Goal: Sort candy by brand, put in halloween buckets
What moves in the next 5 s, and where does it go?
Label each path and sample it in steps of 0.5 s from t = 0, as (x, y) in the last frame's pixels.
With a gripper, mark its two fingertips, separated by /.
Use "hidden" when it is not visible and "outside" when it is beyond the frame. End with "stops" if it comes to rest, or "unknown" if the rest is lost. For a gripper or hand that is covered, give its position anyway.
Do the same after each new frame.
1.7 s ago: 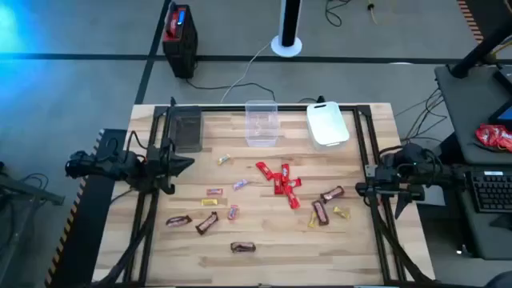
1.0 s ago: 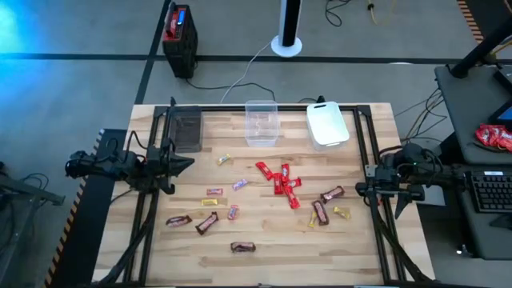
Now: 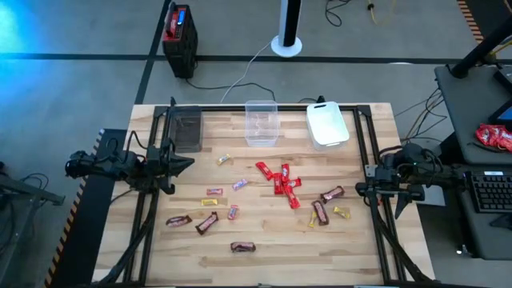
robot's left gripper: (195, 161)/(195, 161) (195, 161)/(195, 161) (195, 161)/(195, 161) (195, 161)/(195, 161) (190, 156)/(190, 156) (187, 154)/(187, 154) (204, 171)/(204, 171) (211, 182)/(211, 182) (211, 192)/(211, 193) (214, 188)/(215, 194) (214, 186)/(215, 194)
robot's right gripper: (394, 217)/(376, 216) (394, 217)/(376, 216) (395, 217)/(376, 216) (394, 217)/(376, 216) (396, 217)/(376, 215) (339, 173)/(334, 158) (326, 175)/(322, 162) (323, 173)/(320, 160) (323, 171)/(319, 159) (321, 167)/(319, 155) (320, 168)/(318, 157)

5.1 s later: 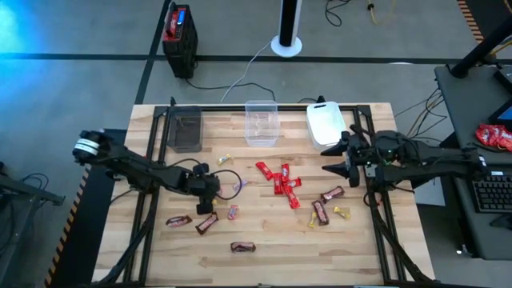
small pink candy: (214, 192) hidden hidden hidden hidden (193, 139) hidden (193, 139) stops
robot's left gripper: (214, 187)/(215, 195) (215, 191)/(215, 194) (216, 184)/(216, 184) (192, 121)/(192, 122) (184, 123)/(184, 123) (181, 121)/(186, 124) (199, 127)/(203, 132) (203, 150)/(206, 157) (200, 151)/(202, 158) stops
robot's right gripper: (319, 169)/(318, 157) (318, 169)/(317, 157) (318, 169)/(317, 157) (318, 168)/(317, 156) (318, 168)/(317, 156) (318, 168)/(317, 156) (309, 161)/(310, 151) (288, 162)/(295, 154) (272, 174)/(280, 165) (262, 176)/(269, 167) (262, 175)/(266, 170)

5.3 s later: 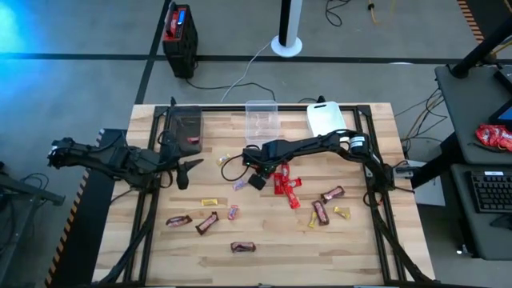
red KitKat bar: (265, 170) hidden hidden hidden hidden (259, 114) stops
robot's left gripper: (201, 153)/(203, 159) (203, 153)/(205, 159) (203, 153)/(205, 159) (203, 153)/(205, 159) (216, 165)/(218, 171) (218, 160)/(220, 167) (223, 164)/(222, 170) (225, 159)/(225, 165) (223, 155)/(223, 161) (225, 157)/(225, 162) (225, 162)/(225, 162)
robot's right gripper: (262, 172)/(262, 172) (254, 153)/(254, 152) (261, 115)/(263, 113) (259, 116)/(265, 111) (254, 136)/(258, 129) (269, 136)/(274, 128) (279, 140)/(284, 133) (282, 142)/(286, 134) (284, 144)/(289, 136) stops

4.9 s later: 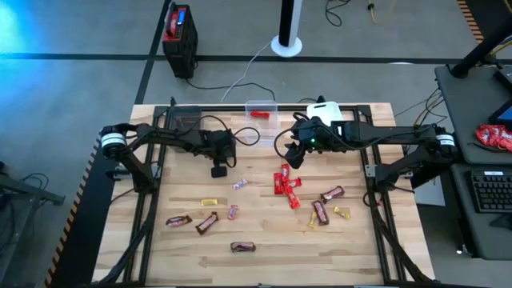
robot's left gripper: (226, 159)/(226, 159) (221, 151)/(221, 151) (187, 122)/(187, 122) (185, 125)/(187, 127) (201, 135)/(203, 138) (211, 167)/(212, 172) (217, 176)/(217, 180) (219, 172)/(219, 176) stops
robot's right gripper: (285, 145)/(290, 138) (285, 145)/(290, 138) (284, 145)/(289, 138) (283, 144)/(288, 137) (274, 155)/(277, 146) (256, 175)/(256, 165) (277, 180)/(281, 173) (283, 185)/(290, 180) (318, 194)/(325, 188) (339, 202)/(337, 193) (331, 201)/(330, 193)

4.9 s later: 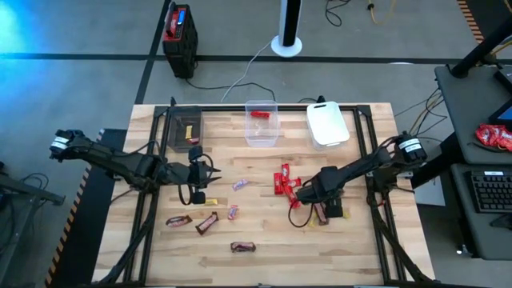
brown Snickers bar: (332, 194) (331, 194) hidden hidden (321, 126) (316, 126) stops
robot's left gripper: (221, 172)/(221, 176) (221, 172)/(222, 176) (223, 171)/(223, 176) (223, 171)/(223, 176) (223, 171)/(223, 176) (223, 171)/(223, 176) (224, 175)/(225, 179) (235, 183)/(237, 189) (237, 179)/(240, 188) (239, 183)/(239, 184) (240, 182)/(240, 182)
robot's right gripper: (333, 201)/(332, 192) (328, 199)/(327, 195) (314, 183)/(315, 181) (311, 125)/(313, 124) (321, 117)/(324, 116) (318, 117)/(325, 114) (302, 134)/(305, 130) (285, 160)/(287, 157) (285, 163)/(288, 159) stops

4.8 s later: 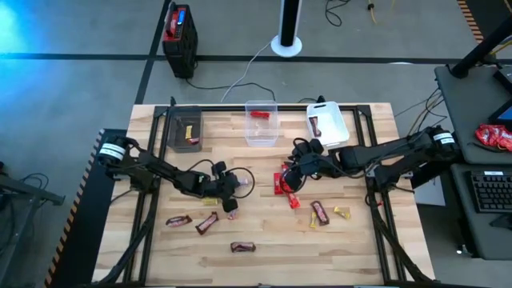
small purple candy: (240, 184) hidden hidden hidden hidden hidden hidden (194, 138) stops
robot's left gripper: (239, 184)/(239, 184) (229, 164)/(229, 164) (196, 133)/(196, 133) (183, 126)/(183, 127) (183, 126)/(187, 129) (208, 142)/(211, 148) (212, 149)/(214, 155) stops
robot's right gripper: (285, 163)/(288, 159) (286, 164)/(288, 161) (285, 161)/(288, 158) (285, 161)/(288, 158) (285, 162)/(288, 158) (282, 167)/(284, 165) (290, 170)/(294, 168) (282, 171)/(291, 166) (281, 173)/(288, 169) (282, 173)/(284, 171) (272, 149)/(275, 148)

